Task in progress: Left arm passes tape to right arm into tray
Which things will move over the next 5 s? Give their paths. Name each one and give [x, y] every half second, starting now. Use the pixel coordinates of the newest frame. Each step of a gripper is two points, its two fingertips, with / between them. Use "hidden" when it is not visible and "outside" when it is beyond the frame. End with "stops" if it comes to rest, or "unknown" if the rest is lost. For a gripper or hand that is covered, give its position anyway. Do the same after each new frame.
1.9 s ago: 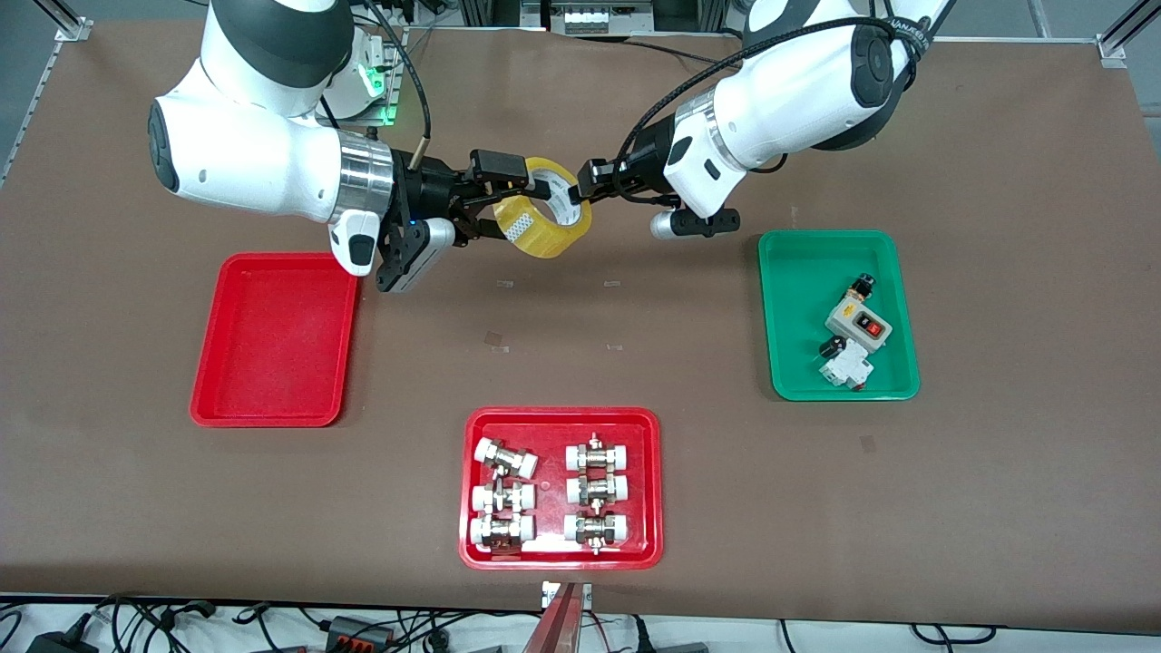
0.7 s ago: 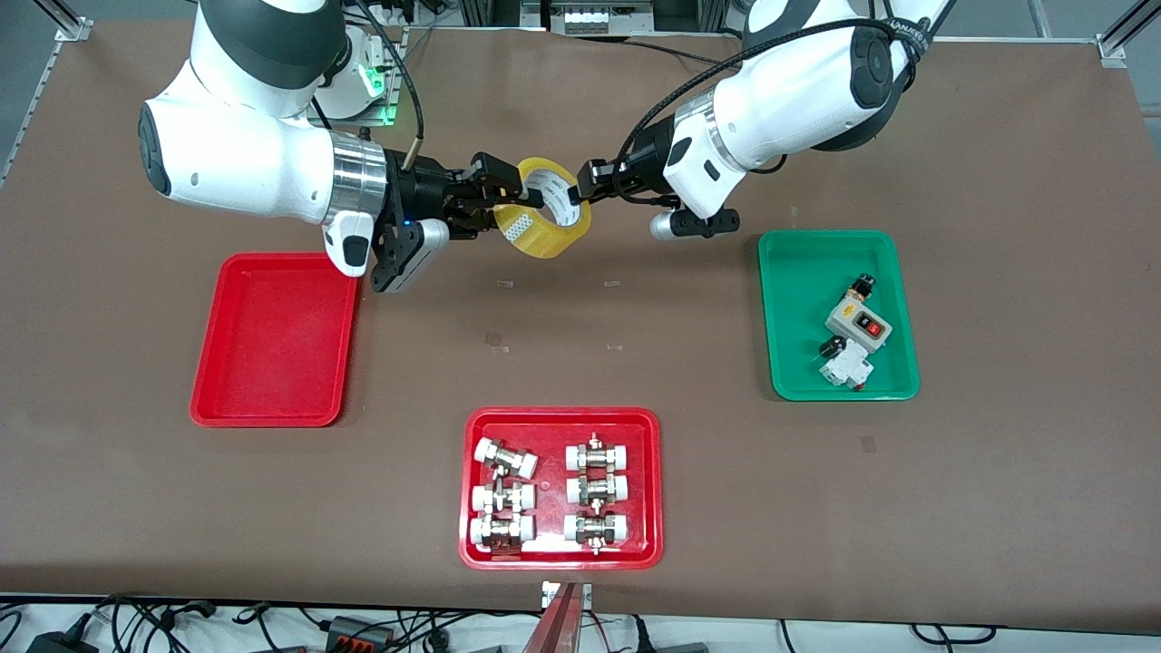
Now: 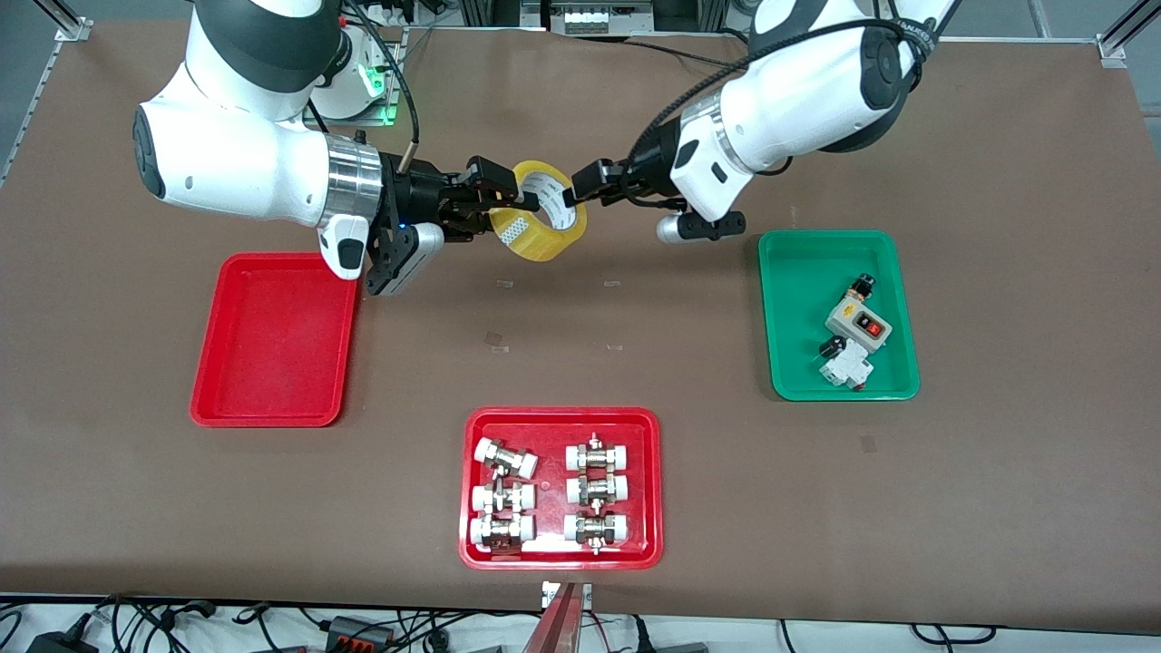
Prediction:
yellow tape roll: [539, 210] [490, 264] [370, 307] [284, 324] [284, 321] [288, 327] [282, 329] stops
robot's left gripper: [567, 200]/[599, 199] [708, 238]/[759, 229] [797, 255]/[856, 245] [942, 234]/[1011, 232] [1027, 222]/[1103, 222] [1028, 219]/[1104, 218] [1043, 215]/[1123, 216] [1040, 222]/[1119, 222] [1038, 220]/[1118, 222] stops
robot's right gripper: [514, 225]/[536, 205] [463, 278]/[483, 265] [329, 334]/[343, 330] [260, 332]/[266, 328] [268, 328]/[272, 324] [270, 335]/[275, 331] [267, 337]/[273, 331] [255, 346]/[273, 336] [249, 353]/[275, 339] [215, 363]/[254, 348] [171, 344]/[226, 340]

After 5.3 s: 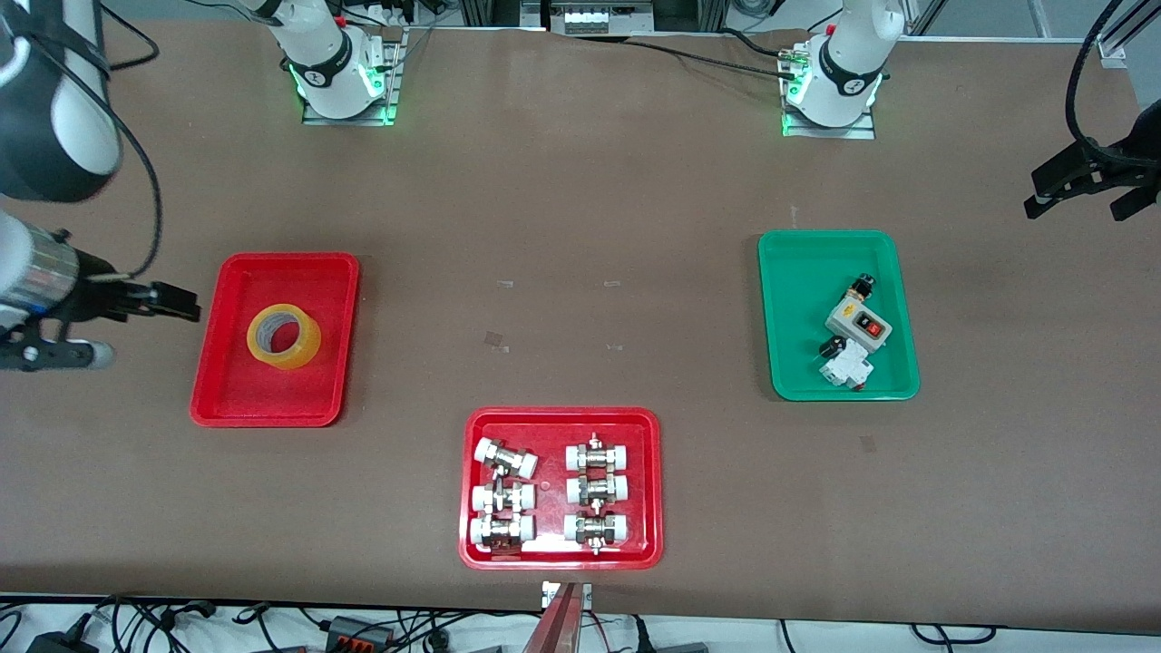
robot's right gripper: [126, 314]/[193, 314] [61, 297]/[134, 302] [28, 290]/[106, 295] [54, 280]/[128, 284] [74, 247]/[146, 250] [71, 246]/[143, 248] [74, 246]/[146, 249] [64, 242]/[135, 245] [68, 243]/[139, 245] [72, 237]/[142, 239] [69, 232]/[140, 234]

